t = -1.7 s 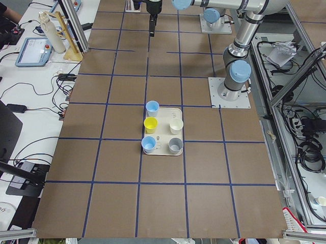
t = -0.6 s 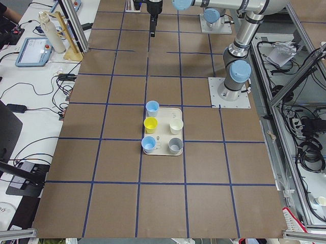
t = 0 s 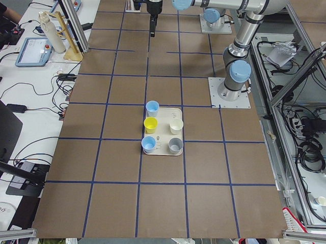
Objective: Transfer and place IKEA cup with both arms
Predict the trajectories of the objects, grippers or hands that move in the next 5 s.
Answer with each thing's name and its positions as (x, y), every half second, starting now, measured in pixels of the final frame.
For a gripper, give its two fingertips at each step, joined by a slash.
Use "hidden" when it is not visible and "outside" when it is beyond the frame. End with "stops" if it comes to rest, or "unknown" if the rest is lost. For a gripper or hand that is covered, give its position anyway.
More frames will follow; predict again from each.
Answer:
robot's left gripper: (153, 37)/(154, 27) (152, 37)/(154, 27) (152, 37)/(154, 26) (152, 36)/(154, 26) (152, 36)/(154, 26) (152, 36)/(154, 26) (154, 35)/(156, 23) (156, 35)/(155, 20) (158, 33)/(155, 17) (159, 24)/(155, 9) (159, 20)/(156, 4)

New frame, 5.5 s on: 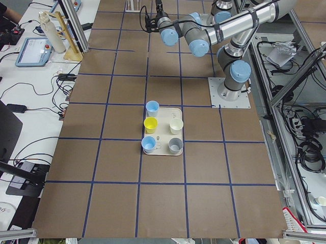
pink cup: hidden (150, 1) (150, 1) (150, 1) (150, 1) (151, 1) (151, 2) (152, 4) (153, 7) (156, 25) (162, 56)
robot's left gripper: (158, 15)/outside (154, 13)/outside (155, 11)/outside (155, 9)/outside (153, 8)/outside (153, 5)/outside (152, 3)/(152, 2) (152, 2)/(152, 2) (153, 7)/(153, 6) (156, 32)/(156, 31) (163, 61)/(163, 60)

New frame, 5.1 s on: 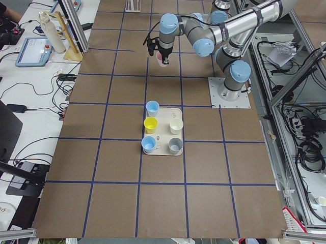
pink cup: (162, 59) (168, 77) (174, 94) (177, 105) (176, 109) (177, 110) (177, 110) stops
robot's left gripper: (164, 63)/(164, 63) (173, 87)/(173, 87) (178, 103)/(178, 103) (177, 110)/(177, 109) (176, 114)/(176, 114) (177, 115)/(177, 114) (177, 114)/(177, 114) (177, 114)/(177, 113) (178, 113)/(178, 113) (178, 116)/(178, 111) (174, 115)/(175, 102)

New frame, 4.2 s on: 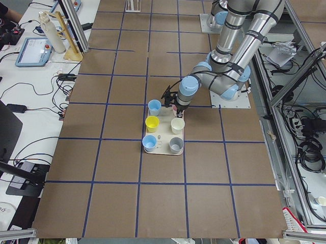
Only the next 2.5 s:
robot's left gripper: (178, 114)/(178, 113) (177, 117)/(178, 109) (172, 106)/(173, 92) (168, 85)/(169, 73) (166, 56)/(166, 46) (158, 43)/(158, 33)

